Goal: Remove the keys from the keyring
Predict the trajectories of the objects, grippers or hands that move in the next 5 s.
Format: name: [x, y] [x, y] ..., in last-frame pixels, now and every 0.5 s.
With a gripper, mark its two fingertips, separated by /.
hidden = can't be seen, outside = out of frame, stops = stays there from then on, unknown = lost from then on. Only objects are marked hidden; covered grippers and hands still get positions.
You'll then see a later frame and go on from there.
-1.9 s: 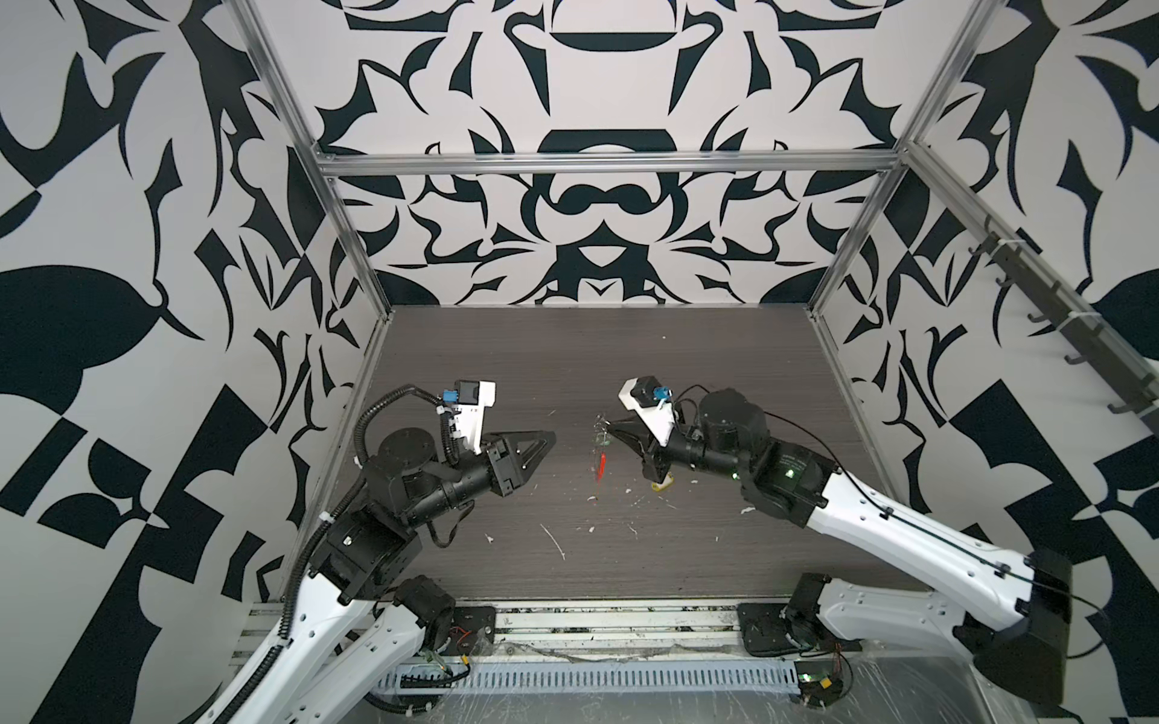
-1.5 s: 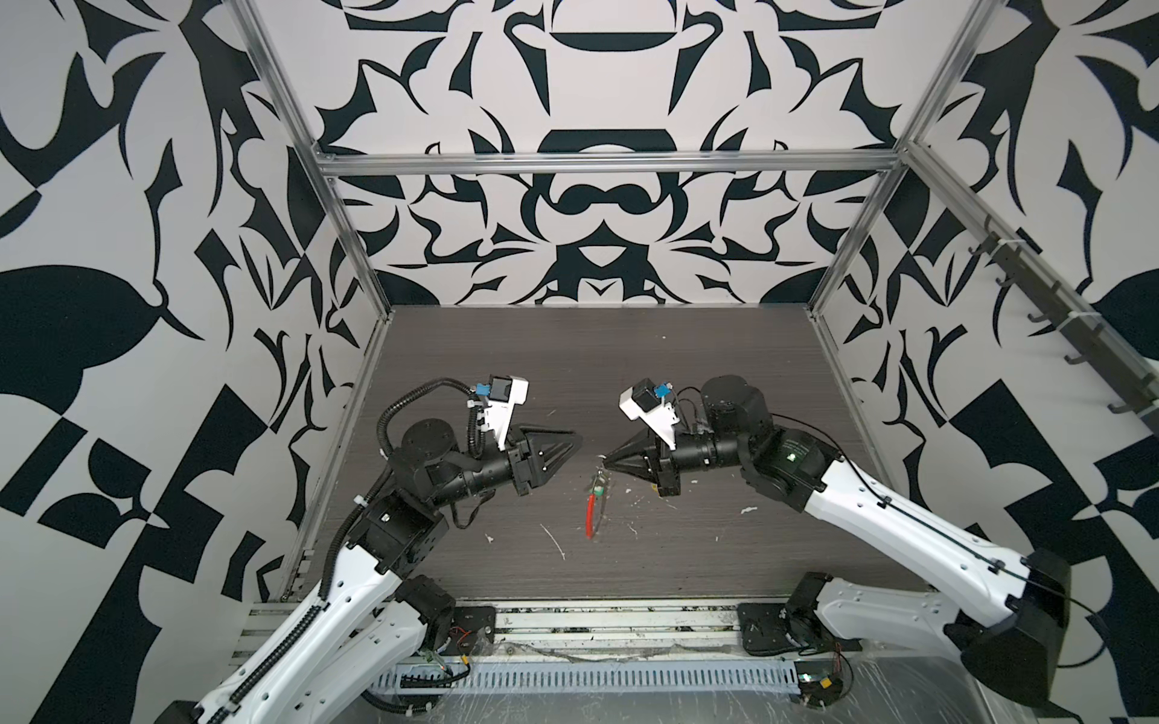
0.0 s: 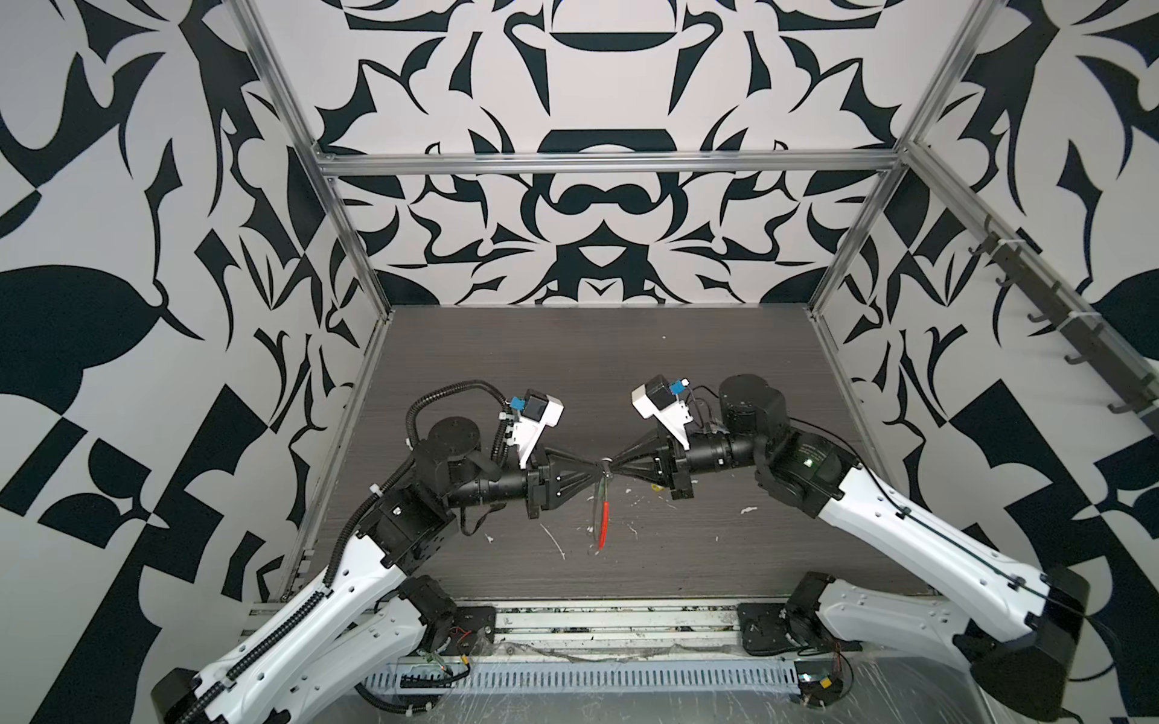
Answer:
large metal keyring with red grip: [601, 507] [595, 505] [602, 501] [609, 492] [593, 474] [583, 481] [589, 483] [584, 482] [590, 480] [597, 489] [604, 500]
key with green tag: [603, 487] [606, 490] [607, 486] [604, 479] [598, 463] [593, 461] [590, 463] [595, 462] [599, 478] [602, 485] [605, 489]
robot's left gripper: [597, 467]/[600, 473] [602, 466]/[602, 466] [603, 465]/[603, 465] [602, 460]/[602, 460] [594, 445]/[594, 446] [585, 439]/[585, 439] [585, 439]/[585, 439] [585, 439]/[585, 439] [575, 444]/[583, 459] [584, 453]/[589, 470] [602, 458]/[605, 468]
robot's right gripper: [611, 466]/[611, 466] [612, 467]/[612, 467] [611, 466]/[611, 465] [606, 462]/[608, 451] [614, 453]/[616, 435] [599, 450]/[601, 437] [592, 445]/[593, 441] [595, 440]/[595, 440] [604, 446]/[604, 446] [609, 472]/[609, 472] [613, 473]/[613, 473]

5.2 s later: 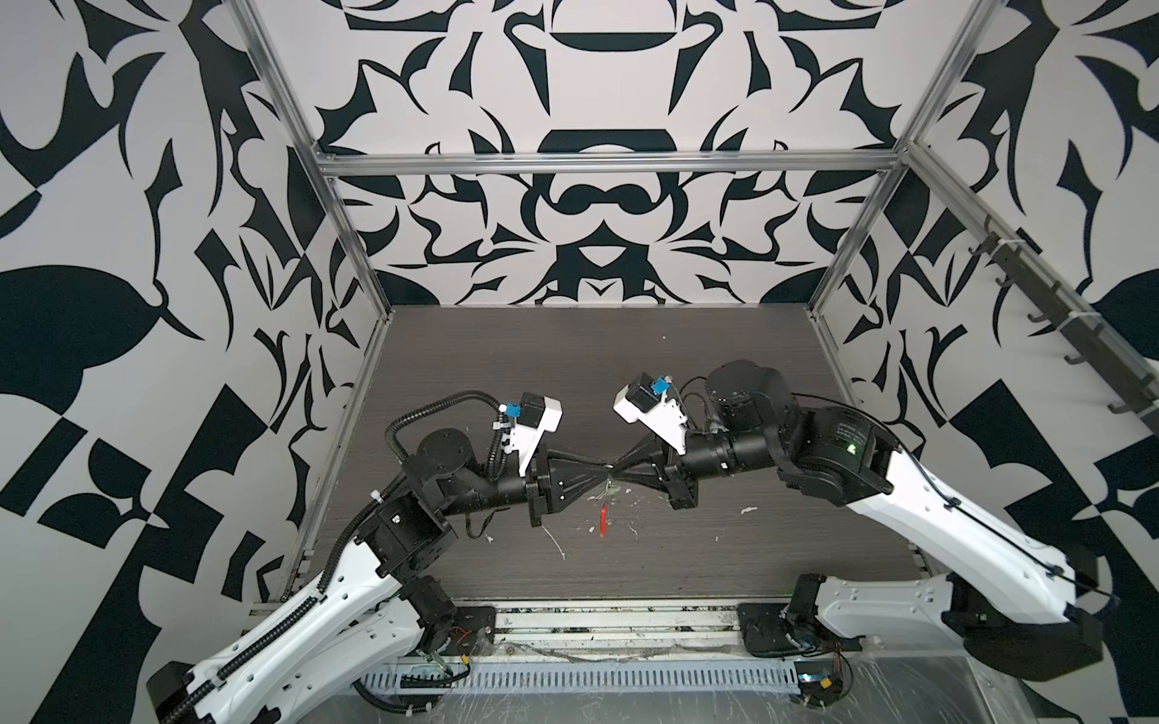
large metal keyring with red grip: [607, 505] [600, 495] [592, 486] [587, 478] [588, 481] [584, 485] [572, 485] stops
key with green tag: [607, 491] [601, 481] [596, 472] [591, 465] [585, 463] [583, 462] [578, 465] [579, 465] [579, 465] [583, 462] [590, 459]
robot's left gripper: [605, 466]/[607, 474] [604, 470]/[604, 471] [594, 458]/[594, 458] [585, 448]/[585, 448] [581, 445]/[581, 446] [578, 444]/[578, 444] [571, 444]/[571, 444] [572, 444]/[572, 445] [574, 444]/[574, 445] [570, 445]/[570, 445] [566, 451]/[566, 451]
robot's right gripper: [611, 474]/[611, 474] [609, 470]/[609, 470] [614, 466]/[619, 450] [602, 440]/[608, 426] [586, 441]/[590, 430] [584, 442]/[588, 432] [584, 473]/[590, 454] [575, 482]/[584, 460] [570, 477]/[576, 460] [574, 469]/[575, 468] [589, 464]/[589, 462]

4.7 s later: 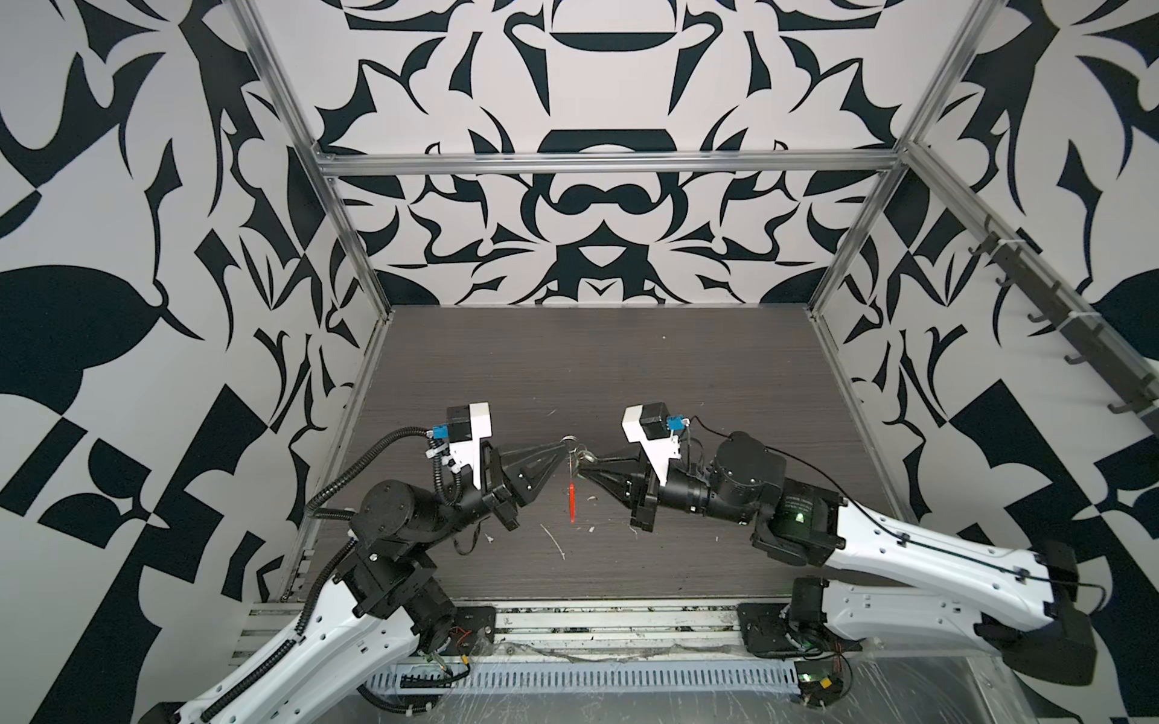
large metal keyring with red grip: [572, 483] [574, 491] [586, 504] [605, 530] [609, 531] [611, 531] [605, 526] [599, 521] [576, 509] [541, 481] [540, 478]
key with green tag: [585, 460] [593, 458] [602, 462] [607, 476] [600, 473] [590, 469] [570, 462] [549, 454] [534, 447] stops
robot's left gripper: [568, 446]/[568, 447] [566, 452]/[566, 452] [587, 470]/[587, 470] [603, 495]/[603, 496] [603, 498]/[603, 499] [598, 485]/[598, 486] [594, 482]/[594, 483] [571, 472]/[571, 472] [549, 458]/[549, 458] [538, 452]/[538, 453] [539, 452]/[539, 453]
robot's right gripper: [580, 467]/[581, 465] [590, 463]/[591, 461] [603, 460]/[604, 459] [605, 481]/[605, 479] [597, 487]/[597, 485] [584, 476]/[585, 474] [563, 476]/[568, 453] [544, 463]/[555, 441] [530, 446]/[548, 426] [538, 425]/[560, 404] [550, 443]/[563, 422]

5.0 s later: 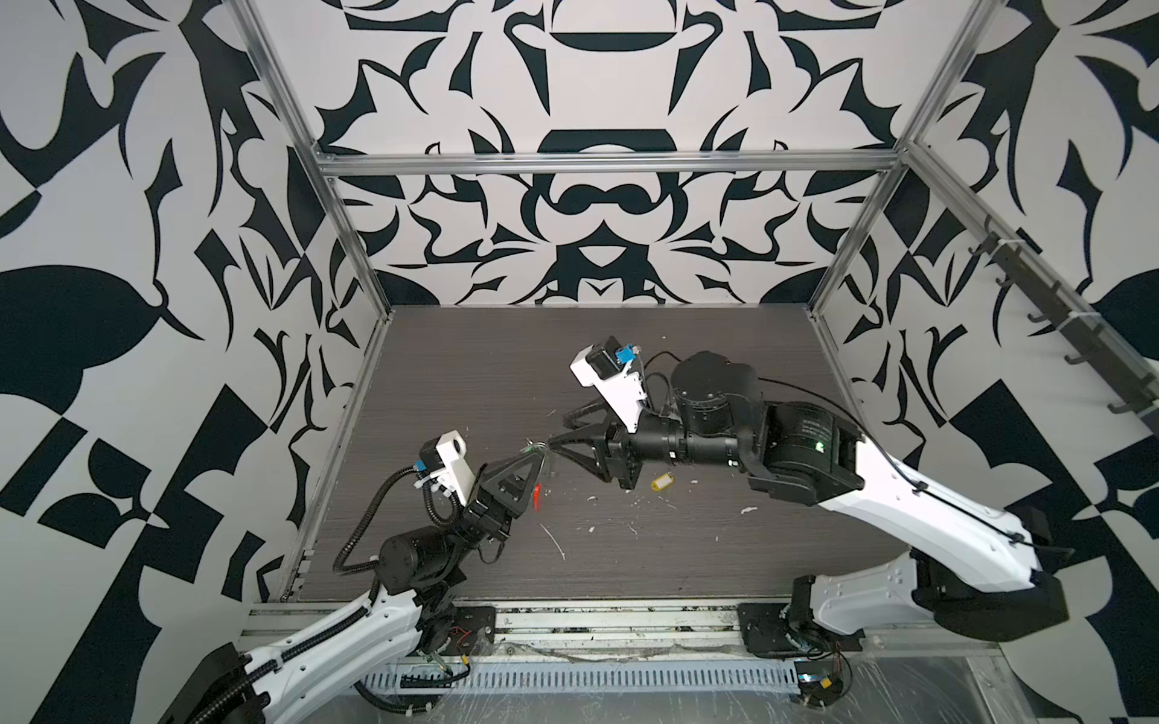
large metal keyring with red grip: [540, 478] [534, 492] [527, 500] [563, 489] [574, 489] [585, 489] [592, 498] [594, 492] [586, 486] [596, 494] [593, 453]
key with green tag: [529, 447] [527, 449] [523, 451] [570, 469] [581, 473] [592, 478] [592, 474] [587, 465] [588, 470] [590, 469] [598, 481]
robot's left gripper: [539, 452]/[539, 453] [538, 453]/[538, 453] [534, 455]/[534, 455] [535, 445]/[533, 460] [554, 435]/[562, 450] [575, 458]/[586, 471] [586, 467]/[596, 483] [590, 465]/[593, 470] [586, 466]/[587, 467] [596, 474]/[597, 476] [610, 490]/[612, 491]
robot's right gripper: [550, 443]/[563, 422] [533, 464]/[542, 446] [535, 458]/[536, 457] [574, 454]/[574, 454] [600, 464]/[600, 464] [601, 463]/[602, 463] [599, 462]/[599, 462] [593, 463]/[593, 463] [596, 460]/[596, 460] [599, 448]/[599, 448] [596, 413]/[597, 413]

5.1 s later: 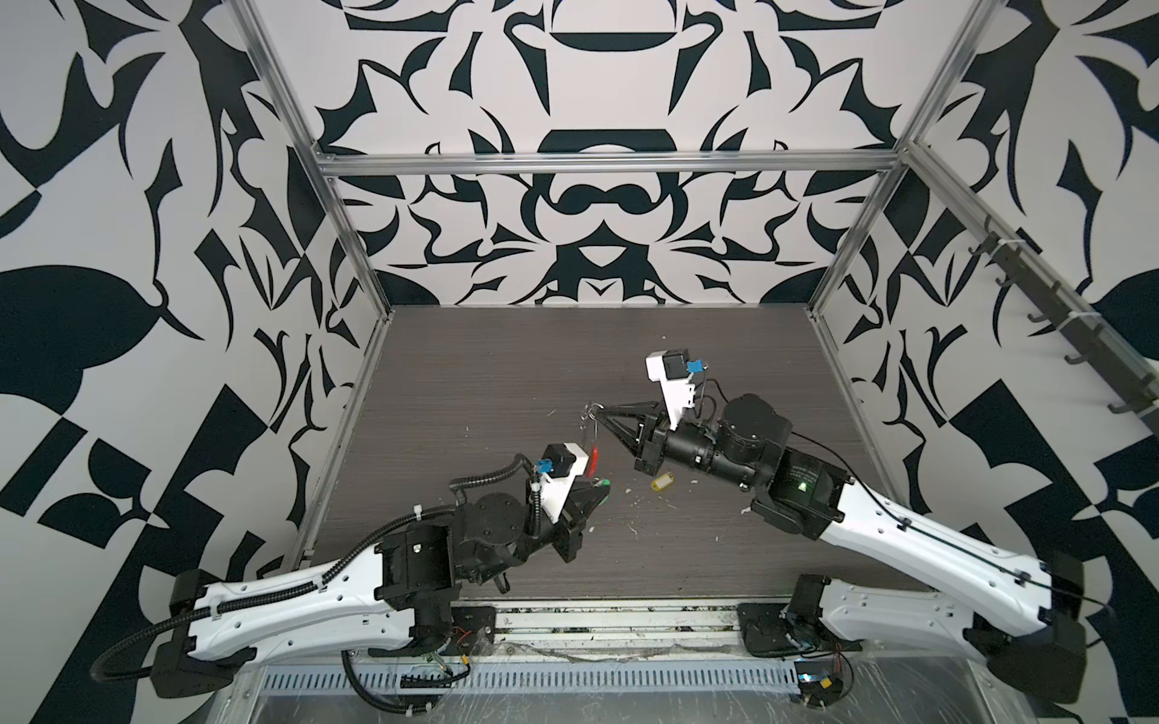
large metal keyring with red grip: [592, 445] [608, 461] [625, 476] [612, 509] [599, 541] [602, 525] [604, 510] stops
key with green tag: [599, 483] [575, 488] [551, 492] [552, 486] stops
robot's left gripper: [606, 485]/[607, 487] [578, 468]/[579, 469] [551, 479]/[552, 479] [542, 483]/[550, 476] [523, 448]/[543, 434] [492, 458]/[517, 446] [490, 463]/[517, 450] [479, 447]/[512, 426] [428, 400]/[473, 377] [388, 420]/[433, 399] [405, 415]/[449, 402]
robot's right gripper: [599, 412]/[599, 412] [636, 427]/[636, 427] [640, 451]/[640, 450] [630, 485]/[630, 485] [610, 517]/[610, 517] [613, 492]/[613, 492] [611, 468]/[625, 464] [621, 438]/[661, 428] [666, 423]/[716, 419] [695, 425]/[747, 424] [706, 427]/[760, 424]

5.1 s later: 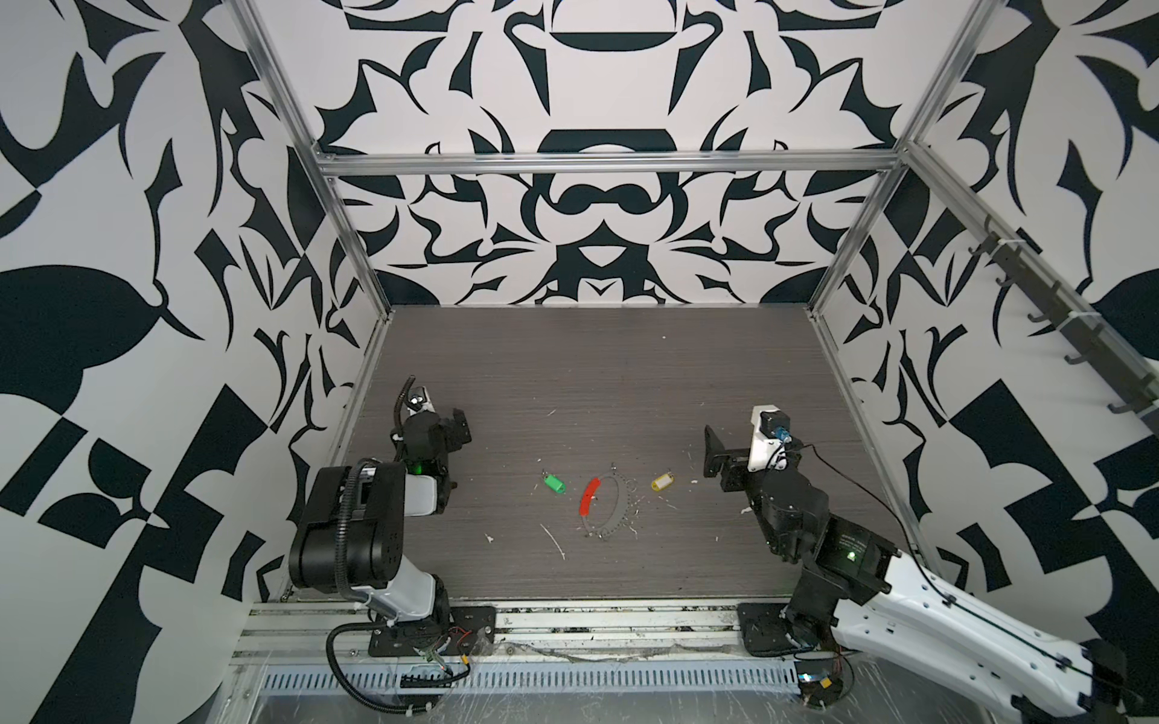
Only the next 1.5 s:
robot's right gripper: [708, 428]/[762, 424] [735, 413]/[790, 418] [742, 423]/[789, 426] [734, 417]/[779, 419]

